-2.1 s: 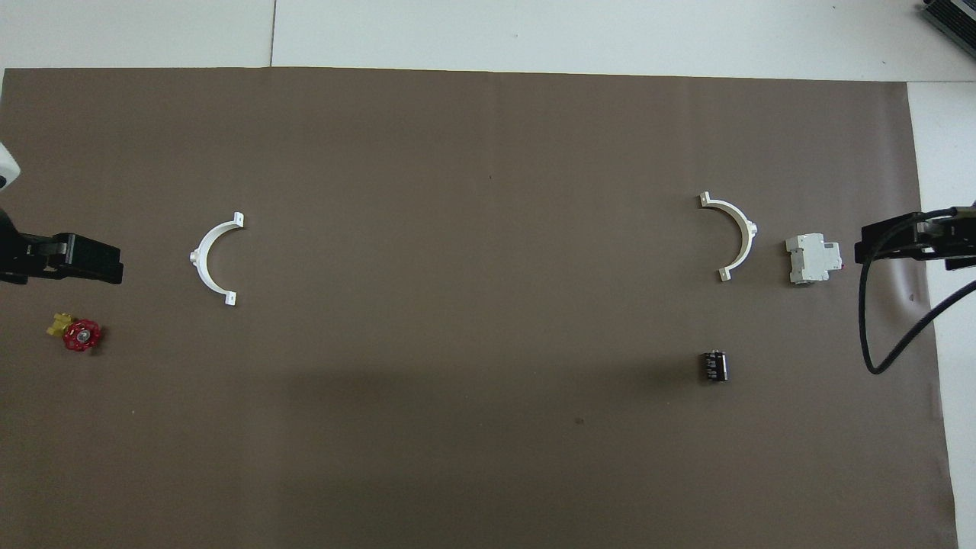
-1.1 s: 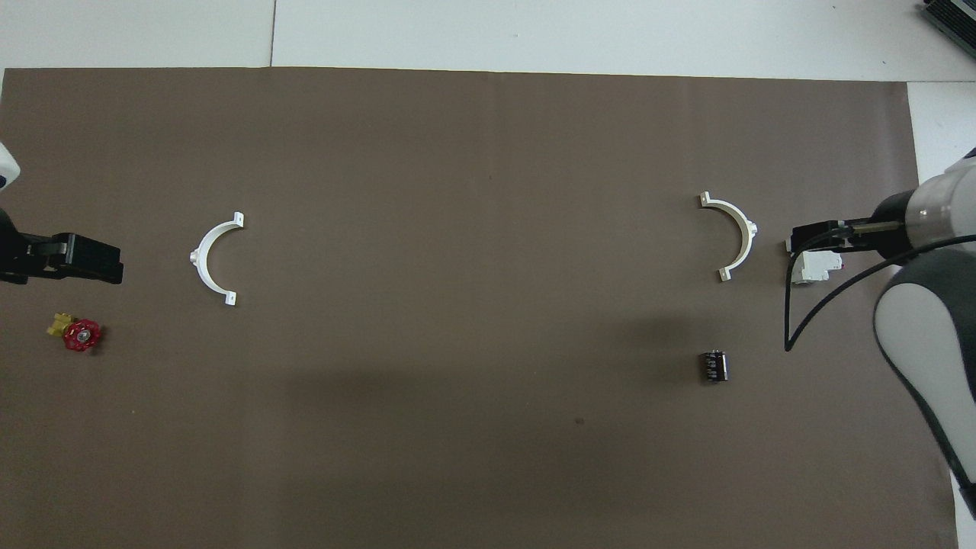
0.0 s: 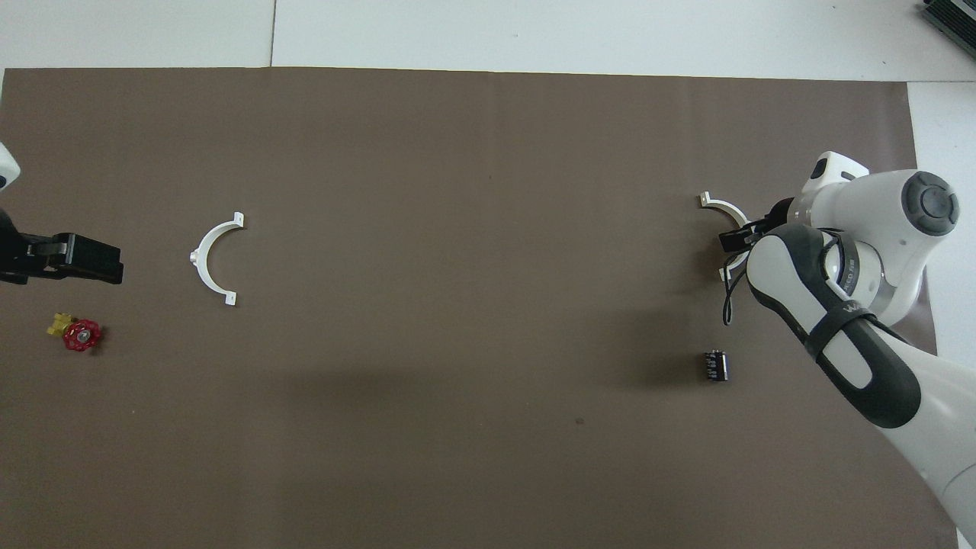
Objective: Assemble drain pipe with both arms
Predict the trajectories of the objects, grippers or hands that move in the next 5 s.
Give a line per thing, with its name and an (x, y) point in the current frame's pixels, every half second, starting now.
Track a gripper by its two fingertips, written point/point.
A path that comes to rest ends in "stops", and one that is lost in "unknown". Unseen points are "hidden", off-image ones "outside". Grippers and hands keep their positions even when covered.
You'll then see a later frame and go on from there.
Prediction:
white half-ring pipe clamp: (730, 236) (730, 236) (729, 238) (711, 232) (632, 222) (523, 247) (490, 267) (488, 276) (488, 284) (483, 288) (480, 290)
robot's right gripper: (766, 218)/(723, 237) (771, 225)/(735, 241) (760, 223)/(733, 236) (741, 217)/(732, 222) (651, 212)/(639, 214) (535, 249)/(523, 249) (509, 264)/(497, 265) (509, 276)/(497, 276) (508, 281)/(497, 281) (504, 284)/(492, 285) (529, 265)/(476, 266)

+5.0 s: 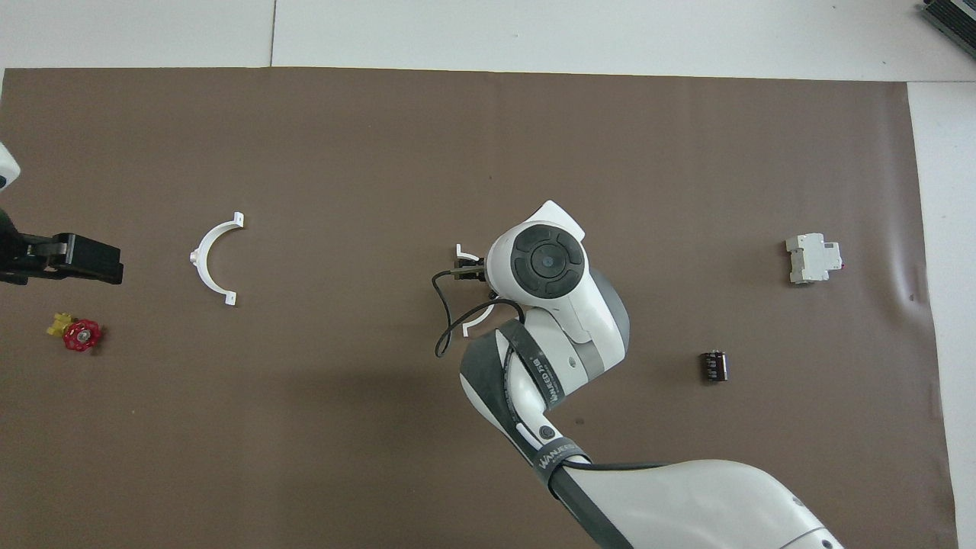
white half-ring pipe clamp: (217, 259) (217, 259) (217, 259) (217, 259) (217, 259) (217, 259) (219, 257) (271, 236) (353, 245) (407, 282) (434, 299)
robot's left gripper: (107, 271)/(17, 273) (124, 272)/(39, 275) (185, 238)/(120, 255) (215, 249)/(160, 268) (223, 257)/(172, 276) (225, 259)/(178, 277) (214, 265)/(198, 271) (248, 248)/(244, 250) (354, 261)/(350, 264) (411, 294)/(408, 297) (428, 315)/(425, 318)
robot's right gripper: (527, 267)/(475, 268) (651, 216)/(587, 208) (774, 246)/(704, 241) (855, 282)/(788, 280) (925, 271)/(855, 280) (959, 244)/(877, 248) (955, 240)/(870, 244) (970, 244)/(885, 245) (970, 254)/(885, 256) (964, 254)/(880, 256) (950, 263)/(867, 262)

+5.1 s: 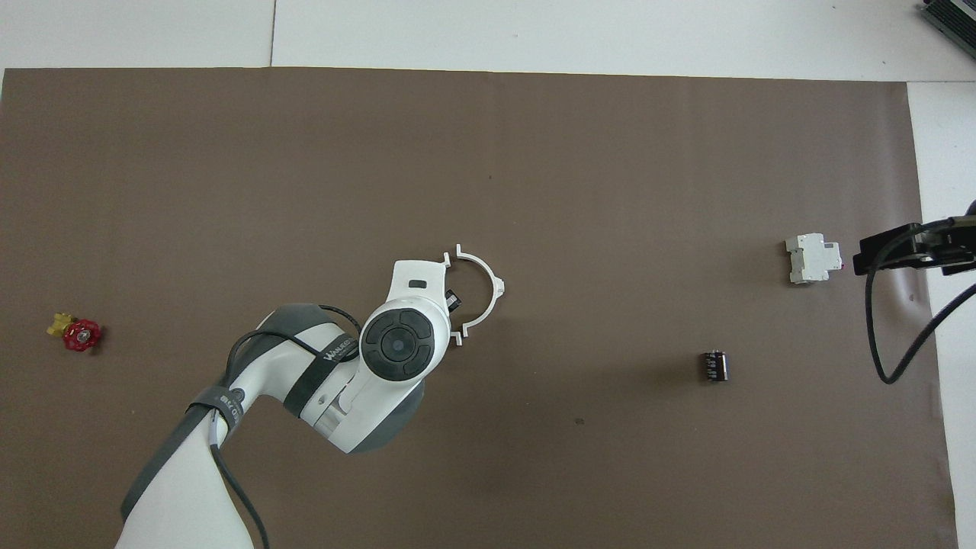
robot's left gripper: (428, 314)/(424, 317) (423, 304)/(419, 307) (421, 303)/(418, 306) (419, 299)/(416, 302) (415, 298)/(412, 300) (431, 304)/(428, 307) (431, 304)/(428, 307) (430, 302)/(427, 305) (431, 302)/(427, 305) (435, 299)/(424, 308) (450, 287)/(410, 321)

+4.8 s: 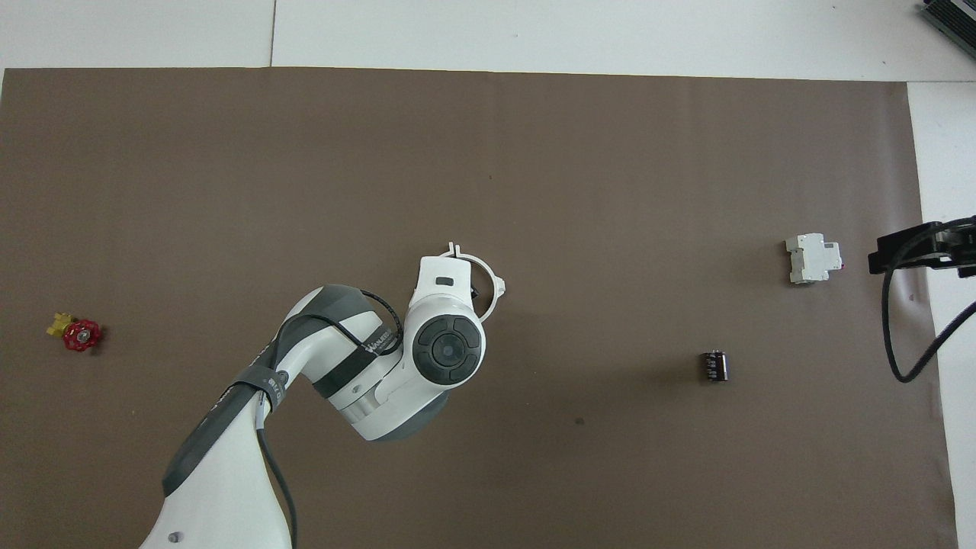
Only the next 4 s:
robot's left gripper: (446, 290)/(414, 317) (450, 287)/(409, 321) (422, 277)/(374, 309) (227, 255)/(150, 280) (22, 287)/outside (41, 284)/outside (93, 271)/(7, 283) (86, 275)/outside (114, 271)/(26, 272)

